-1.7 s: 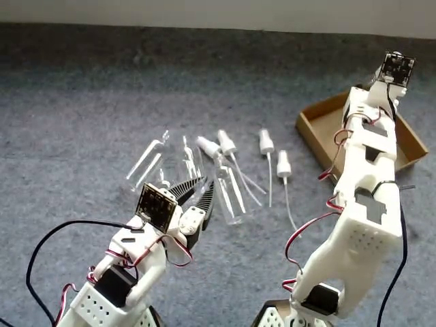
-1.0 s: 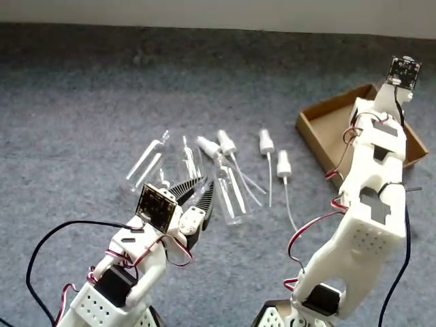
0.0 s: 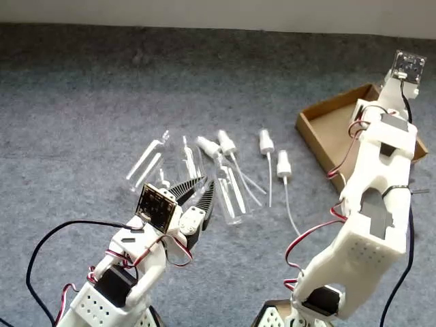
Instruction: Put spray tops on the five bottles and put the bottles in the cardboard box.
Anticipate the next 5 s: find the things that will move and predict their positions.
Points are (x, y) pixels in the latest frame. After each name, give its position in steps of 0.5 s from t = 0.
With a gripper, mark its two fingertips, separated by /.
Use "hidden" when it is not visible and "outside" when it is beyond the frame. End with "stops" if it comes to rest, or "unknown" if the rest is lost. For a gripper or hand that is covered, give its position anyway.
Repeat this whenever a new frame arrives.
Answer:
clear plastic bottle: (230, 191) (230, 191) (230, 191) (230, 191) (230, 191) (230, 191) (228, 192) (228, 193) (243, 178) (260, 175) (273, 196)
left gripper: (206, 176)/(213, 181) (206, 176)/(213, 181) (202, 174)/(210, 178) (176, 168)/(184, 171) (142, 178)/(151, 180) (112, 199)/(120, 198) (115, 200)/(122, 199) stops
right gripper: (370, 89)/(407, 97) (378, 86)/(418, 95) (337, 103)/(379, 107) (275, 135)/(317, 130) (240, 160)/(277, 150) (217, 180)/(249, 168) (213, 189)/(245, 178) (213, 195)/(242, 186) (229, 182)/(257, 173) (245, 180)/(274, 171) (258, 201)/(287, 190)

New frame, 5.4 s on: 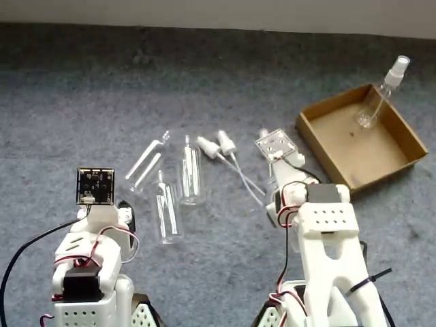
clear plastic bottle: (284, 213) hidden hidden hidden hidden hidden hidden hidden (293, 184) (299, 182) (302, 184)
left gripper: (116, 201)/(123, 201) (116, 201)/(123, 201) (116, 201)/(123, 201) (116, 201)/(123, 201) (116, 201)/(123, 201) (116, 201)/(123, 201) (117, 201)/(124, 201) (122, 201)/(129, 201) (125, 201)/(132, 202) (121, 192)/(129, 193) (118, 170)/(126, 171)
right gripper: (268, 217)/(297, 206) (266, 225)/(293, 212) (264, 233)/(288, 217) (262, 235)/(285, 218) (259, 236)/(279, 216) (259, 235)/(279, 215) (260, 230)/(281, 211) (266, 200)/(295, 191) (273, 180)/(309, 178) (278, 173)/(317, 173) (283, 170)/(319, 177)

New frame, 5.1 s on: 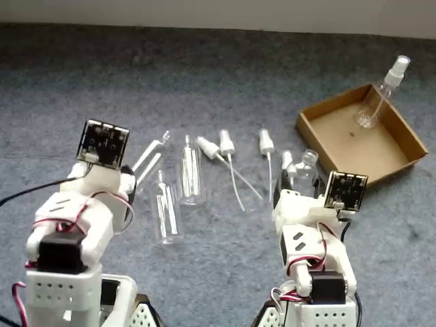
clear plastic bottle: (302, 185) (302, 186) (302, 186) (302, 187) (302, 187) (302, 187) (300, 185) (293, 184) (276, 180) (262, 176) (258, 168)
white spray top with tube: (230, 159) (230, 159) (230, 159) (230, 159) (225, 161) (240, 155) (234, 138) (215, 128) (189, 142) (190, 143) (202, 113)
left gripper: (118, 165)/(126, 166) (150, 157)/(162, 158) (182, 149)/(199, 151) (214, 141)/(235, 144) (217, 146)/(231, 149) (235, 137)/(249, 140) (232, 113)/(249, 117) (213, 100)/(236, 104) (185, 113)/(214, 120) (186, 114)/(213, 125) (189, 90)/(218, 98)
right gripper: (284, 170)/(320, 178) (284, 170)/(319, 178) (284, 171)/(319, 179) (284, 172)/(319, 179) (284, 172)/(319, 179) (284, 172)/(319, 179) (283, 170)/(317, 178) (275, 169)/(309, 176) (258, 168)/(292, 170) (243, 166)/(276, 163) (240, 158)/(274, 149)

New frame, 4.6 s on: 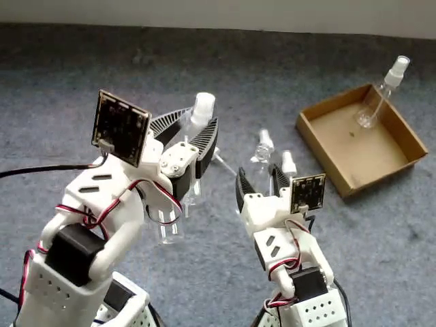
clear plastic bottle: (260, 176) (258, 166) stops
white spray top with tube: (196, 136) (204, 108) (203, 106) (217, 78) (242, 69) (249, 72) (251, 75) (252, 78) (253, 71) (255, 87) (256, 113)
left gripper: (192, 107)/(217, 118) (189, 85)/(218, 93) (187, 83)/(217, 90) (201, 57)/(231, 64) (230, 46)/(259, 53) (239, 47)/(267, 54) (242, 50)/(270, 58) (245, 53)/(272, 61) (244, 45)/(272, 54) (247, 63)/(273, 72) (249, 91)/(273, 101)
right gripper: (240, 167)/(273, 163) (240, 156)/(275, 146) (240, 159)/(273, 147) stops

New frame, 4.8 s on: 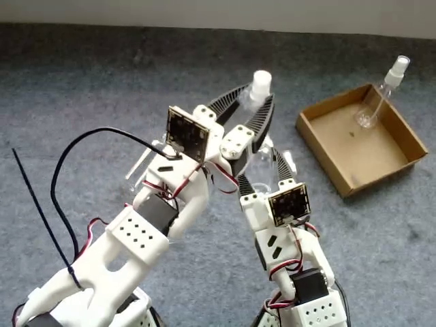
clear plastic bottle: (258, 166) (257, 167) (257, 168) (257, 168) (259, 169) (258, 168) (258, 167) (259, 167) (260, 167) (270, 165) (279, 162)
white spray top with tube: (256, 106) (255, 122) (254, 138) (253, 150) (257, 145) (257, 144) (256, 142) (256, 141) (255, 139) (268, 136) (281, 133)
left gripper: (250, 84)/(274, 94) (247, 101)/(271, 111) (243, 119)/(268, 128) (242, 132)/(266, 140) (248, 126)/(271, 137) (247, 126)/(270, 136) (240, 132)/(267, 143) (230, 140)/(263, 157) (219, 148)/(259, 170) (214, 168)/(237, 181) (208, 187)/(215, 192)
right gripper: (240, 160)/(273, 147) (240, 161)/(272, 147) (239, 161)/(272, 148) (239, 161)/(272, 148) (241, 161)/(274, 148) (241, 161)/(274, 149) (240, 161)/(273, 148) (240, 159)/(273, 146) (240, 158)/(273, 144) (250, 153)/(285, 143) (260, 147)/(298, 142)

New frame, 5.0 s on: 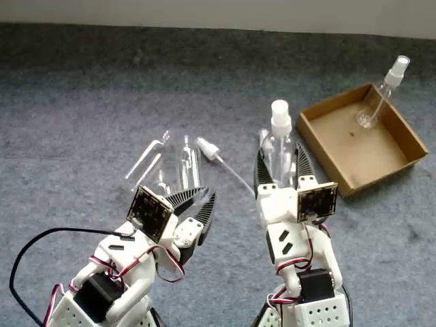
clear plastic bottle: (279, 162) (273, 150) (266, 140) (252, 137) (233, 142) (232, 143) (232, 144) (225, 144) (212, 148) (201, 146) (232, 146)
white spray top with tube: (281, 133) (274, 120) (269, 108) (263, 102) (243, 107) (244, 109) (244, 111) (240, 115) (225, 119) (226, 133) (242, 135)
left gripper: (208, 187)/(215, 192) (220, 185)/(228, 191) (233, 187)/(241, 192) (244, 195)/(249, 202) (236, 185)/(243, 192) (227, 178)/(235, 185) (219, 171)/(227, 177) (211, 164)/(218, 169) (217, 175)/(225, 181) (204, 162)/(213, 167) (215, 177)/(222, 182)
right gripper: (260, 147)/(298, 142) (253, 135)/(292, 129) (246, 124)/(286, 117) (238, 119)/(276, 114) (219, 126)/(257, 120) (218, 127)/(256, 121) (218, 129)/(255, 122) (213, 131)/(250, 124) (200, 138)/(238, 129) (195, 140)/(234, 132) (217, 144)/(256, 132)

